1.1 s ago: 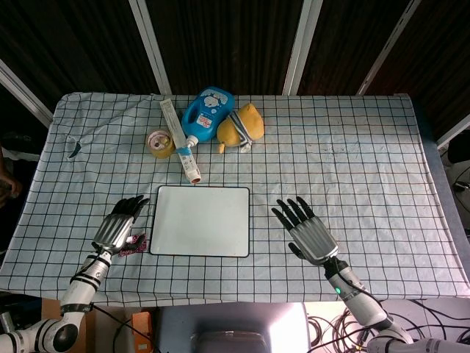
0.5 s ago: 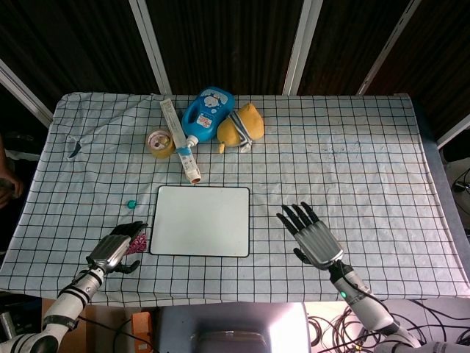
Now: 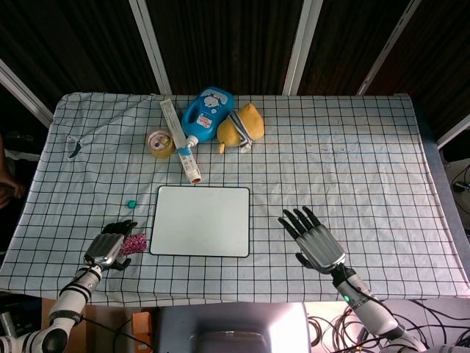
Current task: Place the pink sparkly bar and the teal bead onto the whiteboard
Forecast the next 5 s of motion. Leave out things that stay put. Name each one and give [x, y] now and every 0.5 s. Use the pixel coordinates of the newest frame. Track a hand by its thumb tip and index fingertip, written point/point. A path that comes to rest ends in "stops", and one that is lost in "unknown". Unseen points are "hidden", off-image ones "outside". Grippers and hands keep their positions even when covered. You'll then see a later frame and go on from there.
pink sparkly bar: [132, 245] [132, 245] [132, 245] [132, 245] [133, 246] [143, 235] [183, 226] [187, 221] stops
left robot hand: [130, 260]/[137, 224] [129, 260]/[137, 229] [129, 257]/[134, 235] [128, 257]/[133, 235] [128, 255]/[131, 239] [138, 243]/[140, 229] [178, 233]/[180, 218] [168, 225]/[172, 198] [142, 215]/[145, 197] [131, 213]/[132, 197] [133, 212]/[135, 199]
right robot hand: [296, 254]/[279, 218] [299, 254]/[281, 218] [300, 254]/[283, 218] [301, 253]/[284, 217] [300, 254]/[283, 218] [302, 251]/[286, 214] [310, 242]/[295, 204] [320, 244]/[306, 206] [336, 254]/[322, 215] [344, 263]/[330, 223] [345, 262]/[331, 223]
human hand: [13, 190]/[17, 198] [8, 191]/[13, 193] [13, 188]/[18, 196] [10, 190]/[15, 197] [10, 192]/[15, 199] [12, 188]/[17, 198] [11, 189]/[15, 196] [14, 188]/[19, 197] [13, 189]/[18, 196] [10, 187]/[16, 195] [9, 177]/[17, 190]

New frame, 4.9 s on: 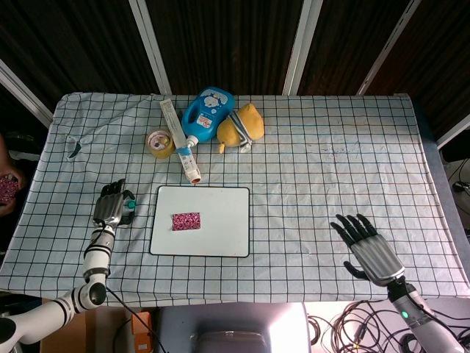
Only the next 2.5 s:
teal bead: [131, 204] [131, 205] [130, 206] [150, 209] [186, 215] [182, 218]
left robot hand: [133, 213]/[134, 199] [133, 211]/[134, 200] [132, 211]/[133, 201] [152, 215]/[153, 204] [187, 221]/[190, 210] [183, 224]/[185, 213]
human hand: [10, 176]/[18, 190] [9, 178]/[17, 192] [12, 177]/[22, 193] [9, 179]/[19, 193] [6, 178]/[15, 194] [12, 181]/[28, 188]

